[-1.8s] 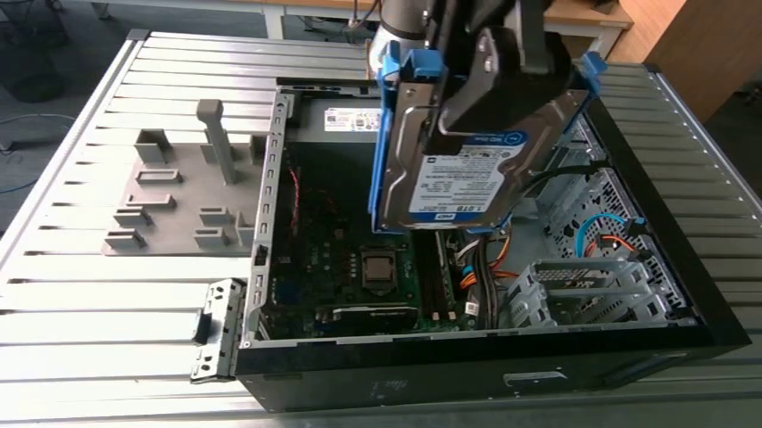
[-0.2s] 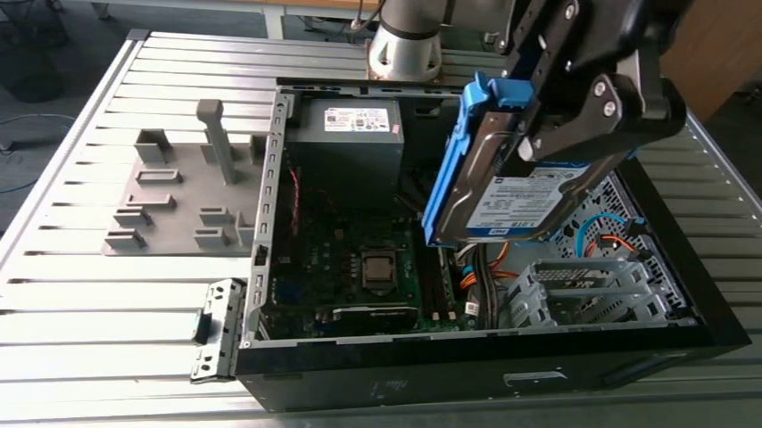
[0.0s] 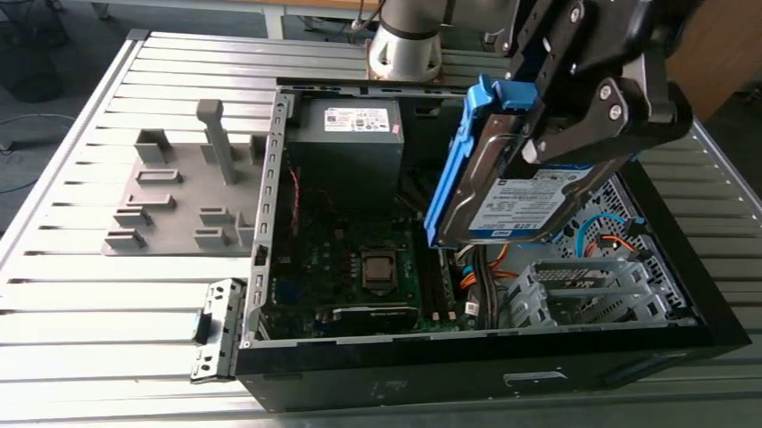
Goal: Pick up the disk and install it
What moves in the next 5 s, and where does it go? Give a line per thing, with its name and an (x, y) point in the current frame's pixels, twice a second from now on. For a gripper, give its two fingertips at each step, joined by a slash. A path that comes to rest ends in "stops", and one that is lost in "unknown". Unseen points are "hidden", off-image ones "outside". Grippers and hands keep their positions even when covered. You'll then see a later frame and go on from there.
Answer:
hard disk in blue caddy: (536, 165) (541, 168) (542, 170) (543, 172) (545, 175) (547, 177) (548, 180) (550, 183) (551, 187) stops
gripper: (500, 139)/(509, 172) (503, 142)/(513, 175) (505, 145)/(514, 177) (505, 147)/(515, 180) (506, 149)/(516, 182) (507, 151)/(516, 185) (508, 154)/(517, 188) (509, 157)/(518, 191) (510, 160)/(519, 194) stops

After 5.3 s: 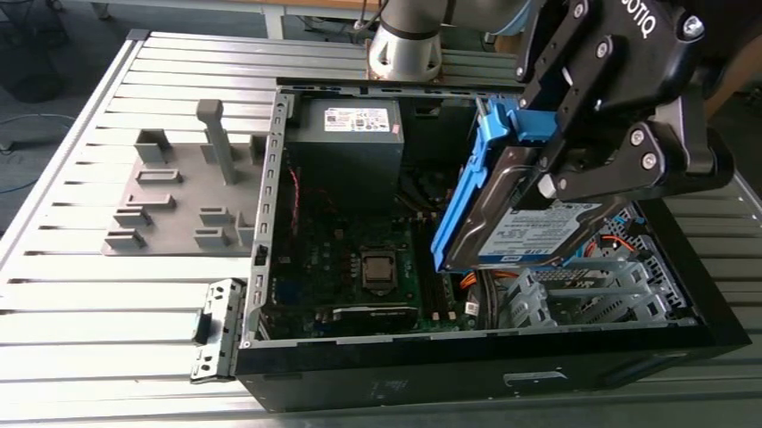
hard disk in blue caddy: (555, 193) (556, 194) (557, 197) (560, 200) (570, 205) (589, 208) (611, 211) (624, 216) (638, 219) (651, 220) (664, 222)
gripper: (512, 165)/(522, 200) (512, 167)/(522, 202) (513, 169)/(523, 205) (515, 173)/(525, 209) (521, 179)/(532, 216) (544, 182)/(556, 218) (569, 183)/(582, 220) (580, 188)/(594, 224) (589, 192)/(603, 228) (608, 195)/(623, 230) (627, 196)/(643, 231)

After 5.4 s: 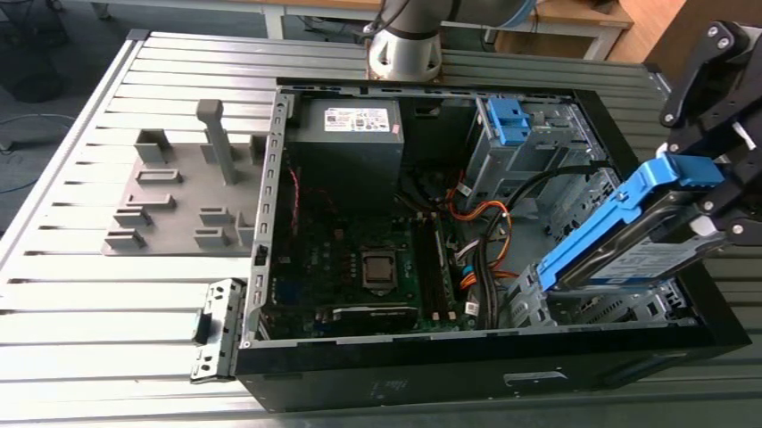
hard disk in blue caddy: (675, 224) (683, 225) (691, 226) (697, 227) (697, 229) (697, 229) (694, 230) (691, 232) (684, 234) (677, 235) (669, 234)
gripper: (642, 197)/(658, 232) (659, 198)/(676, 233) (674, 199)/(692, 233) (676, 202)/(693, 236) (674, 203)/(691, 237) (674, 203)/(691, 237) (672, 203)/(689, 237) (665, 207)/(682, 241) (658, 211)/(673, 244) (647, 205)/(662, 237) (640, 202)/(654, 233)

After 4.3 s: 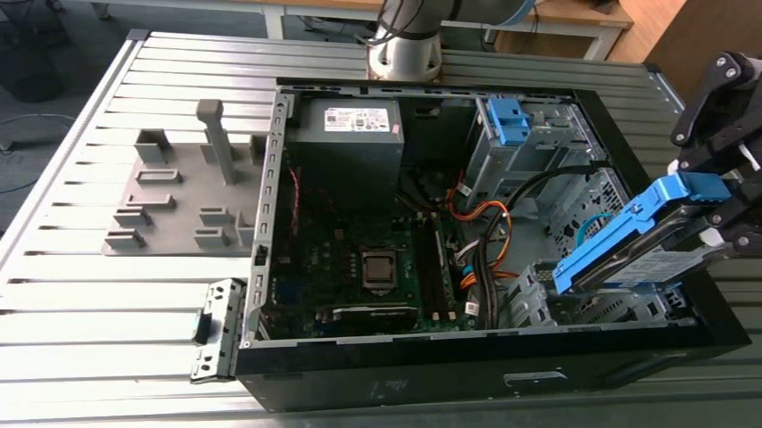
hard disk in blue caddy: (680, 235) (672, 235) (665, 234) (658, 233) (650, 232) (644, 237) (638, 241) (632, 246) (626, 251) (623, 254) (621, 256)
gripper: (651, 207)/(667, 240) (642, 203)/(657, 234) (636, 203)/(650, 233) (631, 201)/(645, 231) (625, 207)/(638, 237) (619, 213)/(631, 243) (613, 220)/(624, 248) (608, 225)/(619, 254) (604, 228)/(615, 257) stops

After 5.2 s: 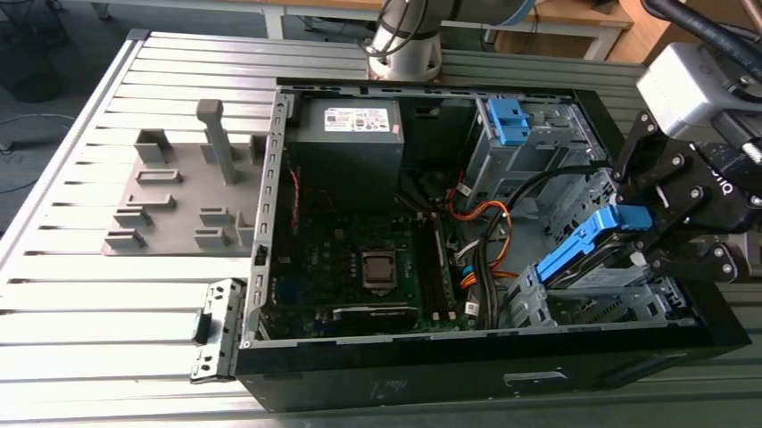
hard disk in blue caddy: (621, 256) (575, 292) stops
gripper: (601, 232)/(611, 260) (600, 230)/(612, 262) (600, 228)/(613, 264) (601, 236)/(609, 257) (605, 245)/(606, 247) (605, 246)/(605, 247) (605, 246)/(605, 247) (605, 250)/(605, 251) (610, 255)/(610, 255) (626, 256)/(626, 257) (634, 257)/(634, 257)

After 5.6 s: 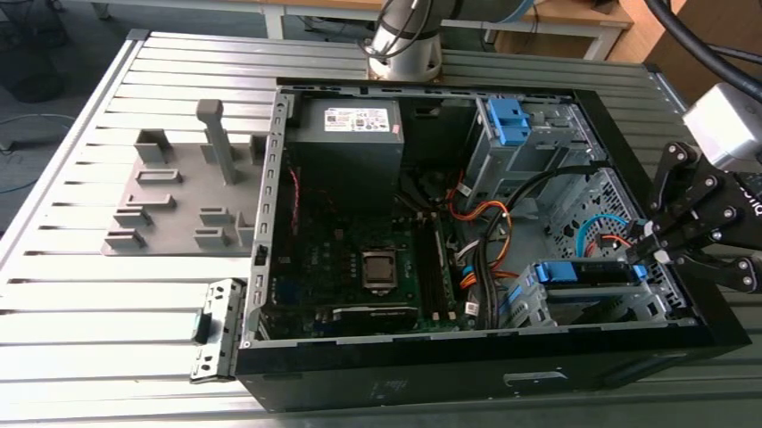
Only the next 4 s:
gripper: (635, 257)/(635, 257) (635, 257)/(635, 257) (644, 256)/(645, 256) (646, 250)/(647, 250) (648, 246)/(649, 247) (651, 246)/(651, 246) (649, 242)/(653, 251) (645, 233)/(657, 259) (644, 229)/(659, 264)

